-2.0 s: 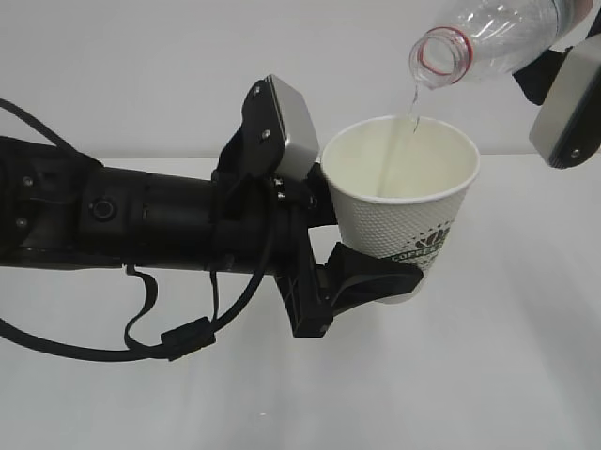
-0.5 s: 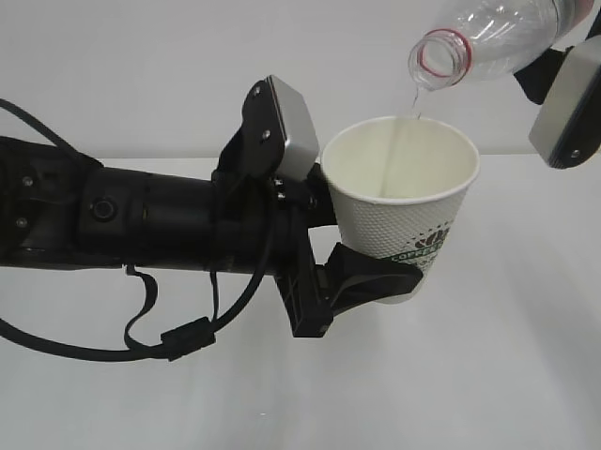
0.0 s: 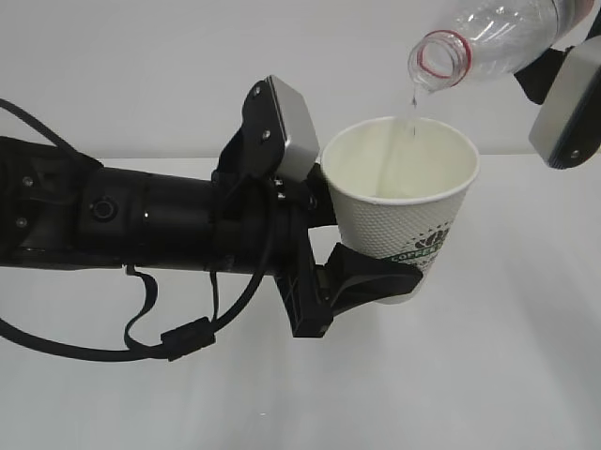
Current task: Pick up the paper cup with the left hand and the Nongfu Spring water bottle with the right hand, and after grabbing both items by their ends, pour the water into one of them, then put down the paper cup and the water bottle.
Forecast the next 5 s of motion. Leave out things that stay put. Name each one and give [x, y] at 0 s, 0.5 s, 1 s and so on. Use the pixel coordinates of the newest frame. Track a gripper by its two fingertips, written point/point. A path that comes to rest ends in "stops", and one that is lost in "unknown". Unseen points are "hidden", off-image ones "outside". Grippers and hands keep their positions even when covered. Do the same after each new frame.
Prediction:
white paper cup: [400, 202] [400, 202] [400, 202] [400, 203] [403, 221] stops
robot's left gripper: [387, 219]/[413, 272] [387, 219]/[413, 272] [387, 220]/[412, 273] [387, 220]/[412, 273] [388, 236]/[409, 295] stops

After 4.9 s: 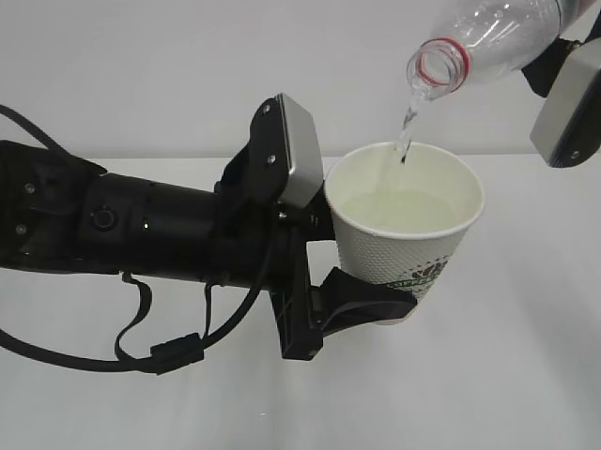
clear water bottle with red label: [526, 21] [527, 20] [528, 17] [531, 10] [533, 5] [537, 2] [544, 3] [557, 22] [577, 68] [585, 106] [574, 126]
robot's right gripper: [495, 17]/outside [495, 15]/outside [494, 15]/outside [491, 16]/outside [487, 16]/outside [483, 11]/outside [483, 14]/outside [511, 26]/outside [550, 83]/outside [539, 121]/[589, 108] [528, 146]/[575, 136]

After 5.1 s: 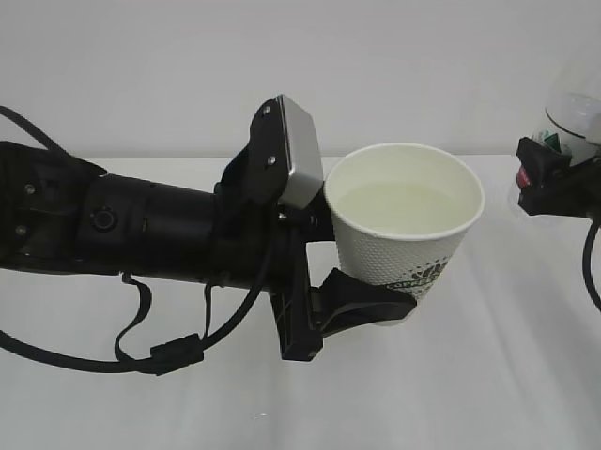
white paper cup: [404, 226] [400, 220] [396, 213] [384, 190] [331, 140] [282, 102] [240, 100] [190, 92] [142, 85] [110, 98] [107, 125]
clear water bottle with red label: [571, 131] [570, 137] [569, 143] [569, 145] [569, 145] [569, 145] [569, 145] [569, 145] [569, 146] [566, 147] [563, 148]
robot's left gripper: [388, 239]/[408, 298] [388, 239]/[408, 298] [385, 224]/[410, 278] [371, 204]/[398, 253] [313, 149]/[345, 184] [274, 118]/[311, 146] [237, 129]/[275, 149] [178, 114]/[218, 127] [133, 111]/[175, 118] [101, 124]/[144, 127] [99, 150]/[140, 153]
robot's right gripper: [527, 152]/[573, 143] [523, 168]/[569, 159] [521, 172]/[566, 164] stops

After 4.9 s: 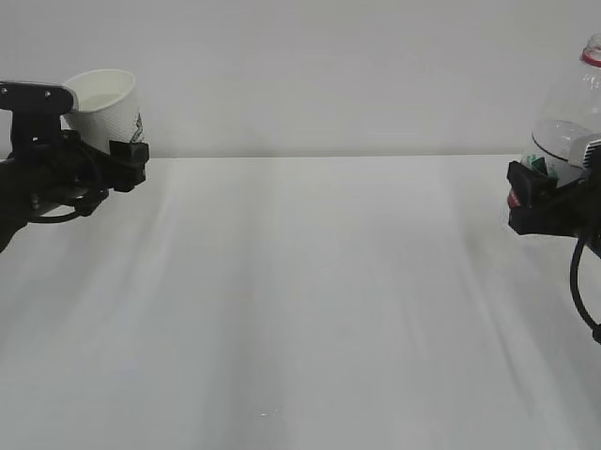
white paper cup: [108, 123] [104, 135] [111, 162] [115, 179] [116, 181] stops
clear water bottle with red label: [563, 148] [563, 148] [563, 148] [563, 148] [563, 148] [563, 148] [561, 147] [555, 146] [543, 146] [529, 154] [515, 161]
robot's left gripper: [99, 147]/[140, 150] [100, 157]/[140, 159] [107, 183]/[145, 185] [111, 199]/[148, 200] [104, 186]/[153, 188] [91, 197]/[142, 200] [69, 226]/[123, 230] [73, 235]/[126, 243] [75, 233]/[126, 242] [80, 234]/[128, 243] [82, 234]/[130, 244]
robot's right gripper: [517, 173]/[562, 163] [516, 173]/[561, 163] [516, 173]/[561, 163] [516, 173]/[561, 163] [516, 173]/[561, 163] [516, 173]/[561, 163] [517, 172]/[563, 163] [513, 171]/[557, 163] [498, 168]/[539, 161] [486, 172]/[526, 165] [478, 183]/[521, 175]

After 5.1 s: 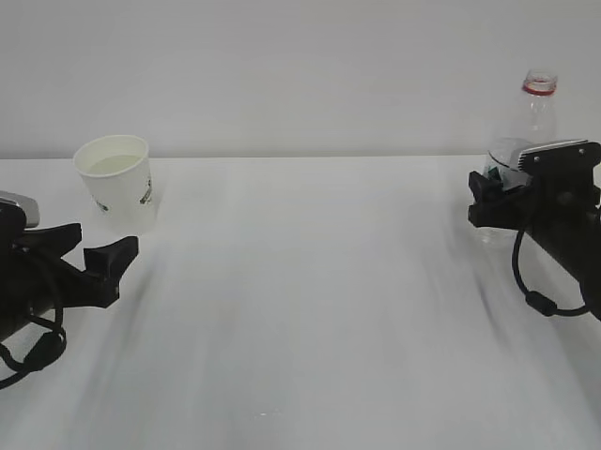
robot's left gripper: [82, 234]/[130, 244] [83, 234]/[131, 244] [84, 234]/[132, 244] [69, 189]/[120, 200] [12, 125]/[70, 137] outside outside outside stops
robot's right gripper: [475, 183]/[523, 175] [477, 198]/[529, 189] [491, 208]/[546, 199] [512, 201]/[570, 191] [546, 157]/outside [581, 123]/outside outside outside outside outside outside

